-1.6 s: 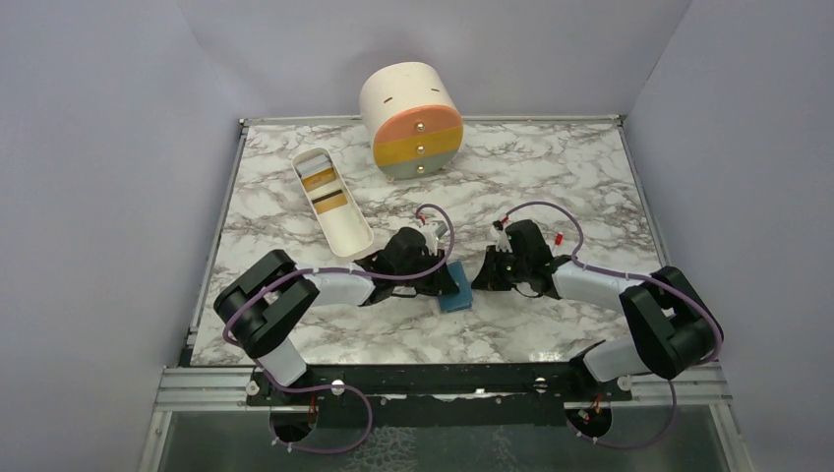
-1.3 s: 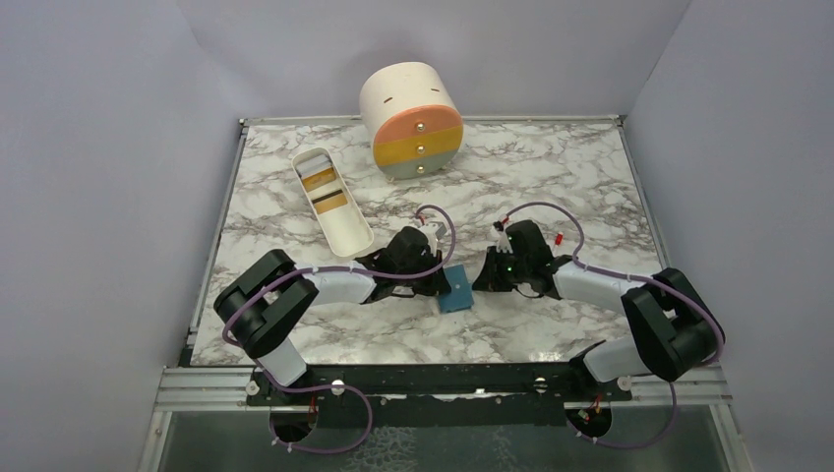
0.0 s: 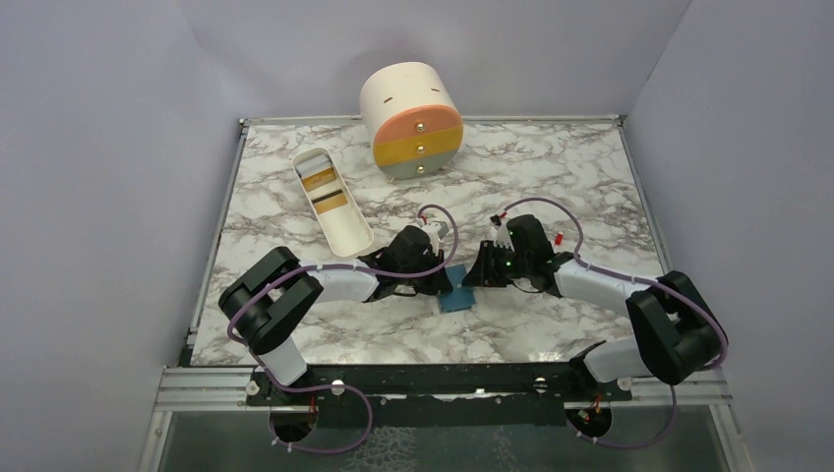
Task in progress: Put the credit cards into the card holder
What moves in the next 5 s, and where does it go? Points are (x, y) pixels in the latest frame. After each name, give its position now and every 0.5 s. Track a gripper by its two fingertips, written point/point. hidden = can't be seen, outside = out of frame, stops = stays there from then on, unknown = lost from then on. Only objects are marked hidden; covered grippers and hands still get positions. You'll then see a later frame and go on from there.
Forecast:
robot's left gripper: (451, 287)/(451, 287) (451, 287)/(451, 287) (451, 287)/(451, 288) (451, 287)/(451, 288) (451, 287)/(451, 288) (451, 288)/(451, 288) (450, 287)/(451, 287) (448, 287)/(450, 287) (428, 266)/(442, 269) (393, 218)/(430, 227) (361, 220)/(399, 230)
robot's right gripper: (463, 282)/(470, 282) (458, 282)/(464, 282) (462, 281)/(468, 282) (460, 282)/(465, 282) (458, 282)/(461, 282) (459, 282)/(462, 282) (457, 278)/(459, 278) (456, 278)/(458, 278) (463, 278)/(471, 278) (476, 223)/(509, 221) (498, 219)/(532, 217)

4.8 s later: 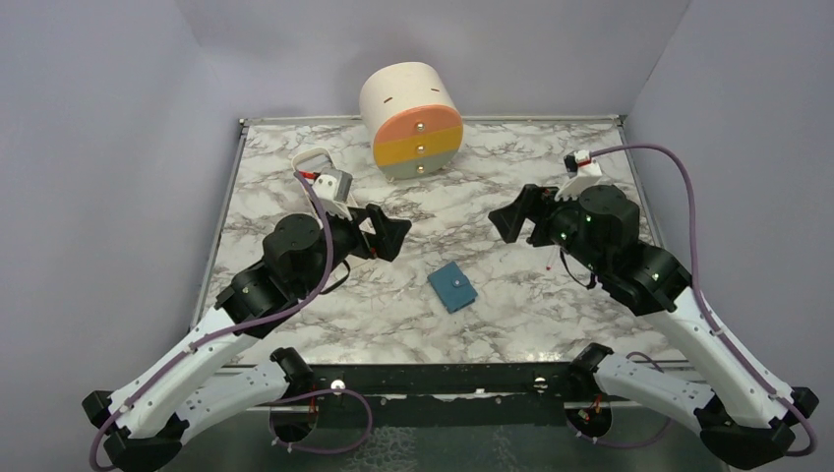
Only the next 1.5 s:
robot's left gripper: (370, 211)/(408, 221) (359, 228)/(397, 236) (357, 227)/(395, 234) (357, 220)/(395, 227)
robot's right gripper: (492, 212)/(527, 210) (495, 230)/(528, 228) (494, 232)/(527, 230) (495, 225)/(528, 223)

